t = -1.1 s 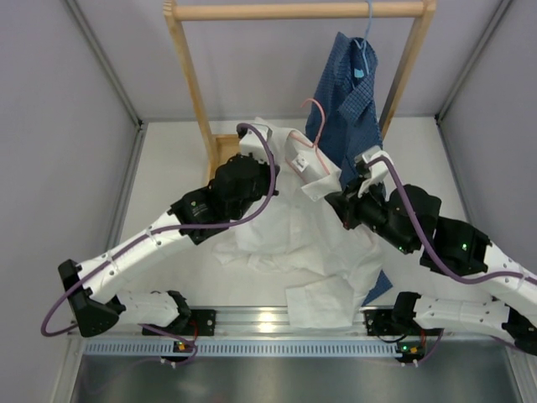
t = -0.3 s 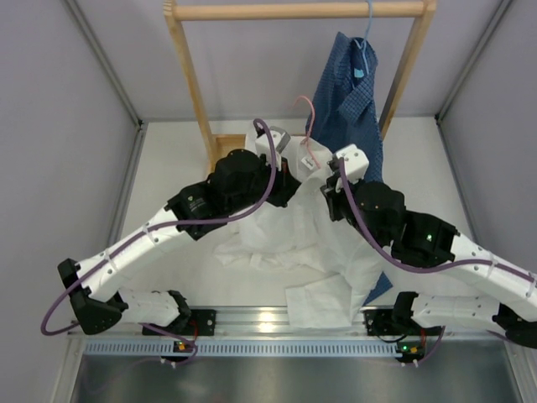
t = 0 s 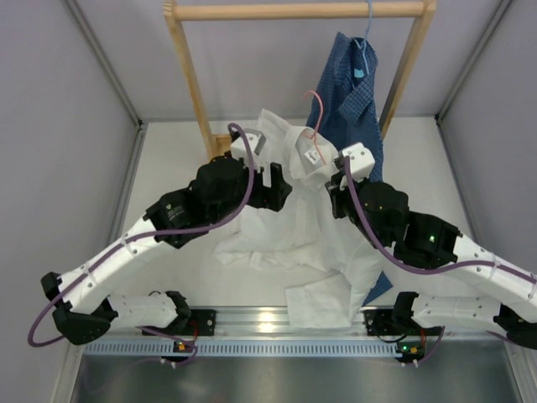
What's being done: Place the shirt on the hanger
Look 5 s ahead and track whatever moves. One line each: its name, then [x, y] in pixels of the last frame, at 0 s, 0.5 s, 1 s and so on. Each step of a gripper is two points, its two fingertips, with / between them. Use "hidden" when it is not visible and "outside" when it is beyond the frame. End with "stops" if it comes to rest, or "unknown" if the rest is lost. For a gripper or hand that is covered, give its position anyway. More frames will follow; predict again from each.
white shirt: [301, 223] [295, 204] [283, 154] [312, 146] [299, 175] [285, 165] [279, 164] stops
pink hanger: [311, 145] [306, 124] [305, 61] [340, 56] [293, 74] [288, 59] stops
robot's left gripper: [261, 178]/[290, 188] [199, 188]/[234, 194] [172, 211]/[207, 214] [166, 209]/[201, 209] [154, 210]/[189, 205] [150, 210]/[184, 202] [149, 210]/[183, 202] [144, 213]/[178, 203] [150, 217]/[183, 208] [156, 216]/[189, 209] [157, 216]/[190, 210]
robot's right gripper: [327, 182]/[328, 182] [321, 166]/[322, 165] [315, 112]/[316, 112] [348, 112]/[350, 112] [301, 133]/[302, 133] [294, 85]/[295, 85] [258, 118]/[296, 110] [322, 189]/[357, 178] [343, 215]/[377, 207] [349, 214]/[384, 209] [350, 214]/[386, 210]

